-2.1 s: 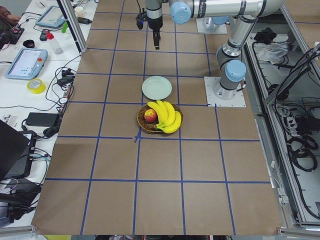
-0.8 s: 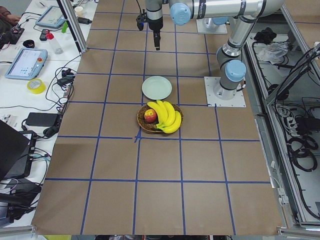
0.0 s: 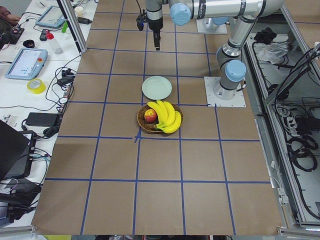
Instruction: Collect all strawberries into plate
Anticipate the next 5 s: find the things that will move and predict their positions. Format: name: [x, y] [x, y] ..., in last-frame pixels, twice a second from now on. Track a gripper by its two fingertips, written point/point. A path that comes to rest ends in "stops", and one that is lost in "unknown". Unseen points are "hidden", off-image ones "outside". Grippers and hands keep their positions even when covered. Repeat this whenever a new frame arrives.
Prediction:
robot's right gripper: outside outside outside outside outside outside [147, 10]/[147, 3] [150, 32]/[151, 25] [155, 40]/[156, 33] [157, 43]/[157, 36] [158, 42]/[158, 39]

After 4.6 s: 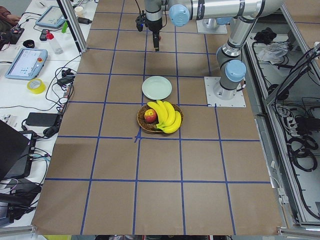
red strawberry: [159, 37] hidden hidden hidden hidden [154, 62] stops
robot's right gripper: [157, 43]/[157, 36] [158, 42]/[158, 39] [155, 41]/[156, 38] [151, 49]/[152, 46] [152, 60]/[153, 58] [153, 61]/[154, 57] [150, 46]/[152, 39] [152, 33]/[153, 26] [157, 35]/[156, 27] [159, 37]/[158, 31] [158, 36]/[158, 33]

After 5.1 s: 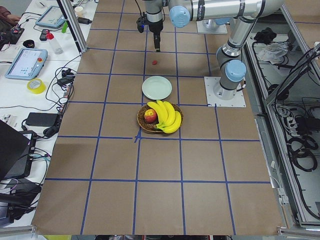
robot's right gripper: [158, 37]/[158, 35] [156, 47]/[157, 45] [155, 57]/[155, 55] [154, 58]/[156, 55] [149, 46]/[152, 40] [154, 27]/[154, 22] [157, 24]/[156, 19] [159, 26]/[158, 21] [158, 26]/[158, 23] [155, 29]/[156, 26] [158, 44]/[159, 42]

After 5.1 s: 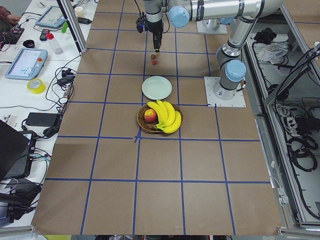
robot's left gripper: [158, 53]/[158, 42] [158, 53]/[158, 42] [158, 53]/[158, 42] [158, 53]/[158, 42] [158, 54]/[157, 44] [152, 55]/[152, 45] [147, 51]/[149, 41] [150, 56]/[153, 46] [152, 58]/[155, 49] [151, 60]/[154, 51] [151, 61]/[154, 53]
robot's right gripper: [159, 49]/[160, 46] [161, 56]/[162, 54] [159, 60]/[160, 57] [157, 54]/[159, 47] [149, 26]/[151, 19] outside outside stops

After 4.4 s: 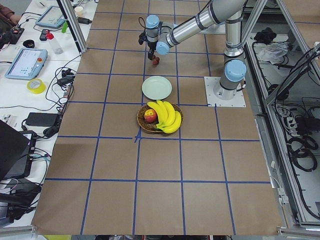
dark red strawberry: [153, 57] [152, 56] [152, 56] [150, 57] [144, 65] [141, 75] [149, 89] [150, 92] stops
robot's left gripper: [151, 60]/[154, 51] [151, 61]/[154, 53] [152, 60]/[153, 55] [148, 55]/[149, 52] [139, 59]/[141, 56] [143, 81]/[143, 77] [150, 93]/[151, 90] [151, 94]/[152, 87] [147, 83]/[148, 72] [150, 63]/[149, 53] [154, 61]/[150, 52]

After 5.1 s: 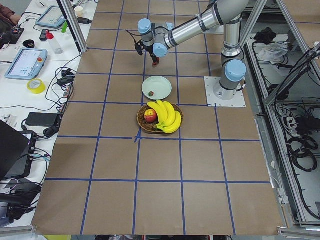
red strawberry: [154, 62] [155, 63] [155, 63] [154, 66] [151, 73] [148, 80] [150, 85] [150, 88] stops
robot's left gripper: [155, 63]/[151, 54] [158, 66]/[153, 58] [158, 66]/[154, 61] [155, 64]/[153, 62] [146, 64]/[144, 61] [148, 79]/[147, 77] [153, 87]/[152, 84] [153, 87]/[150, 80] [148, 74]/[145, 64] [149, 60]/[148, 50] [159, 61]/[156, 53]

